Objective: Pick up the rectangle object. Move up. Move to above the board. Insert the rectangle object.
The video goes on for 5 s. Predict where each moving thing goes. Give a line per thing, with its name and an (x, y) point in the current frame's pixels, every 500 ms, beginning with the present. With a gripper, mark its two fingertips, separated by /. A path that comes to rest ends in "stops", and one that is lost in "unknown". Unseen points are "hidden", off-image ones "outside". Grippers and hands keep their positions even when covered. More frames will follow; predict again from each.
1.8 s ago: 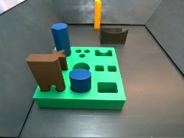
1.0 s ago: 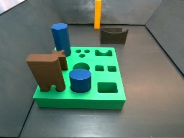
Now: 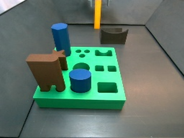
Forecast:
yellow rectangular block: (98, 14) (100, 14) (101, 13) (102, 10) (103, 5) hidden hidden hidden hidden hidden (90, 2)
gripper: (108, 7)/(93, 8) (104, 10)/(98, 11) (105, 10)/(98, 10) (106, 8)/(99, 9) outside outside outside outside outside outside outside

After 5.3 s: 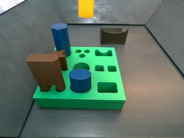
yellow rectangular block: (86, 4) (85, 5) (82, 13) (79, 20) (78, 24) (80, 26) (84, 29) (98, 33) (107, 43) (112, 56) (113, 62)
gripper: outside outside outside outside outside outside (92, 12)/(85, 7) (105, 18)/(100, 12) (120, 32)/(117, 25) (119, 56)/(117, 47) (117, 64)/(115, 55)

